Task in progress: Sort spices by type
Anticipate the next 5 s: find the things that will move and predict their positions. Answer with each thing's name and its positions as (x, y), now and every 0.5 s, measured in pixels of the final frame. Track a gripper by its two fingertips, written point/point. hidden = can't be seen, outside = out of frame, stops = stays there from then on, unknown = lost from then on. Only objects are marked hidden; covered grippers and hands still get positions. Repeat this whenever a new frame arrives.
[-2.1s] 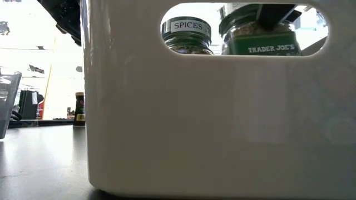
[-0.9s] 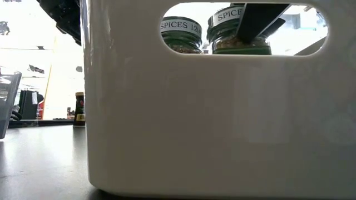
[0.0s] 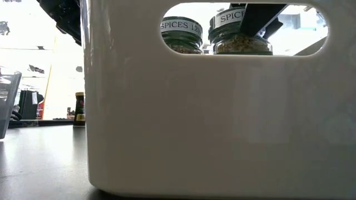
right gripper: (246, 36)/(258, 42) (255, 6)/(257, 20) (259, 0)/(260, 19) outside (189, 27)/(205, 47) outside outside outside outside outside outside

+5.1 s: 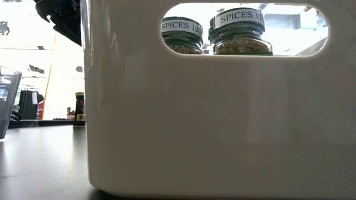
left gripper: outside outside outside outside outside outside outside outside (95, 62)/(114, 60) (85, 74)/(106, 72) (75, 86)/(98, 86)

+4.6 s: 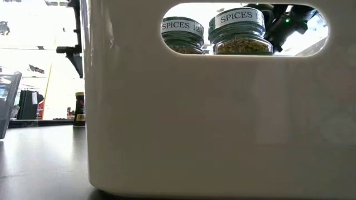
left gripper: (81, 78)/(103, 77) (73, 88)/(97, 88) (71, 97)/(95, 97) (72, 100)/(92, 100) (72, 102)/(89, 102) (75, 100)/(89, 100) (86, 90)/(99, 88) outside outside outside outside

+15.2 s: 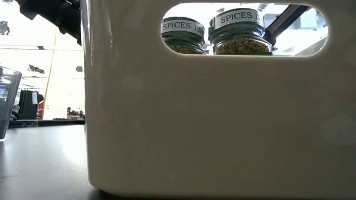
glass jar of green herbs: hidden hidden (238, 2) (227, 10) (235, 39) (236, 50) hidden hidden hidden hidden hidden
right gripper: outside outside outside outside (215, 28)/(257, 28) (213, 44)/(254, 44) (207, 59)/(244, 59) (201, 64)/(239, 64) (200, 63)/(236, 63) (199, 58)/(228, 58) (199, 58)/(228, 58)

